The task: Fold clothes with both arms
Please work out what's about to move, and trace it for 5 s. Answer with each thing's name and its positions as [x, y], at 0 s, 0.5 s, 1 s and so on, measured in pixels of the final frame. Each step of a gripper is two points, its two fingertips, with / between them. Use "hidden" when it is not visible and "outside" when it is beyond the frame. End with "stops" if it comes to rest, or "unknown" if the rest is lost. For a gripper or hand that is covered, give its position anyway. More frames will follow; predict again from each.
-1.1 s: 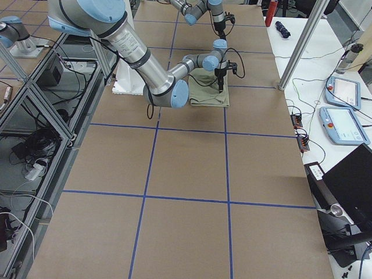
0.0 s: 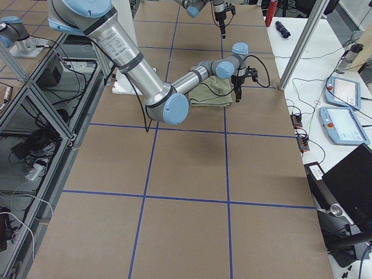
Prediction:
robot's left gripper: [222, 33]/[223, 38] [219, 10]/[216, 17] outside/[212, 1] outside outside/[205, 0] outside outside stops
robot's right gripper: [235, 92]/[237, 102] [226, 107]/[230, 117] [218, 145]/[226, 161] [216, 163]/[221, 181] [212, 171]/[215, 191] [205, 179]/[207, 200] [205, 182]/[205, 204] [209, 183]/[207, 204] stops

